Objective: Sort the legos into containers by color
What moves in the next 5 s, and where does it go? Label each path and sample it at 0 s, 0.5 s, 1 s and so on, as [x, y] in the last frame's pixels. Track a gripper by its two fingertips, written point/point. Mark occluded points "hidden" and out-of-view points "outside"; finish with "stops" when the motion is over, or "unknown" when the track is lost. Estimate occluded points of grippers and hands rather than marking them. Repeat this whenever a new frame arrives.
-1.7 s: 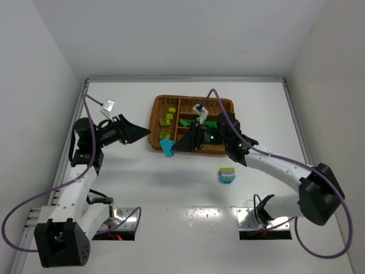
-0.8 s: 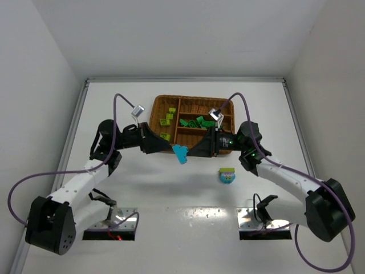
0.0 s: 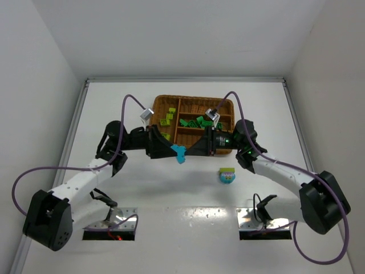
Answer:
long blue lego brick: [179, 154] [178, 156] [178, 155] [179, 154] [177, 149] [174, 140] [184, 135] [185, 136] stops
small square blue lego brick: [183, 150] [183, 152] [182, 151] [182, 148] [189, 140] [201, 126] hidden [215, 144] stops
robot's left gripper: [177, 149]/[177, 153] [179, 149]/[179, 151] [178, 148]/[179, 150] [178, 145]/[178, 147] [177, 144]/[178, 145] [170, 138]/[173, 138] [182, 128]/[188, 127] [182, 130]/[189, 129] [181, 128]/[197, 127] [175, 130]/[190, 131] [174, 136]/[190, 137]
robot's right gripper: [185, 152]/[185, 152] [184, 154]/[184, 154] [184, 154]/[185, 153] [182, 151]/[183, 150] [181, 149]/[182, 148] [199, 128]/[203, 129] [213, 140]/[219, 141] [210, 142]/[219, 143] [216, 135]/[229, 137] [223, 164]/[241, 169] [215, 173]/[233, 176]

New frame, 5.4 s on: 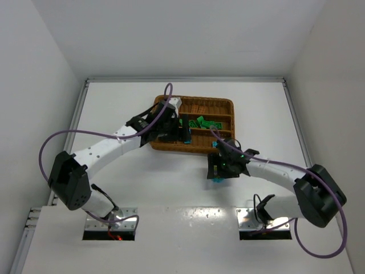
rounded blue lego with printed face: [217, 177] [207, 175] [203, 174] [203, 174] [202, 173] [196, 170] [193, 169] [193, 168] hidden hidden hidden
long lime green lego brick: [218, 171] [212, 171] [210, 171] [210, 172] [208, 172] [199, 175] [195, 176] [195, 176] [195, 174] [196, 170] [197, 166]
robot's left gripper: [175, 137]/[191, 138] [171, 136]/[187, 137] [165, 134]/[181, 134] [161, 136]/[177, 135] [156, 134]/[172, 133] [155, 137]/[171, 135] [148, 137]/[165, 135] [148, 139]/[165, 136] [140, 139]/[157, 133] [158, 153]/[172, 150] [180, 169]/[189, 168]
robot's right gripper: [208, 177]/[224, 177] [198, 177]/[210, 172] [199, 169]/[214, 166] [188, 184]/[202, 179] [202, 168]/[219, 167] [181, 186]/[195, 179] [188, 168]/[205, 160] [186, 173]/[202, 166] [187, 171]/[198, 167] [195, 155]/[207, 156] [196, 154]/[207, 156]

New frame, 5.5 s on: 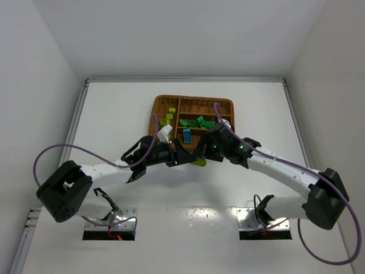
rounded blue lego with printed face: [199, 155] [199, 155] [198, 155] [198, 154] [196, 154] [191, 160] [194, 163] [196, 161] [208, 152] [220, 143] [221, 138]
long lime green lego brick: [198, 162] [198, 162] [198, 161] [198, 161] [195, 160] [189, 166] [190, 169] [189, 167] [178, 148] [166, 128] [166, 126]
robot's left gripper: [189, 160]/[197, 159] [190, 161]/[196, 160] [192, 160]/[196, 159] [192, 159]/[196, 159] [188, 158]/[193, 158] [183, 163]/[187, 164] [185, 165]/[187, 166] [186, 164]/[187, 165] [179, 156]/[181, 157] [157, 115]/[164, 113] [151, 120]/[169, 117]
robot's right gripper: [195, 153]/[206, 155] [194, 153]/[206, 156] [195, 152]/[206, 155] [196, 152]/[207, 155] [194, 151]/[204, 155] [194, 147]/[208, 148] [191, 159]/[200, 158] [191, 162]/[193, 161] [207, 147]/[212, 147] [221, 139]/[228, 140] [218, 137]/[224, 138]

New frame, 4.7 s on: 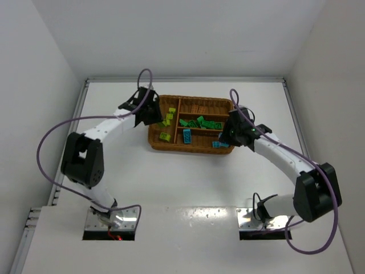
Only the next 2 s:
rounded blue lego with printed face: [224, 140] [220, 137] [209, 139] stops
long lime green lego brick: [162, 122] [168, 128] stops
robot's left gripper: [156, 121]/[162, 119] [152, 115]/[170, 111] [148, 111]/[167, 108] [141, 127]/[161, 124] unknown
robot's right gripper: [221, 139]/[227, 141] [215, 135]/[223, 137] [223, 125]/[243, 131] [242, 138]/[263, 148] unknown

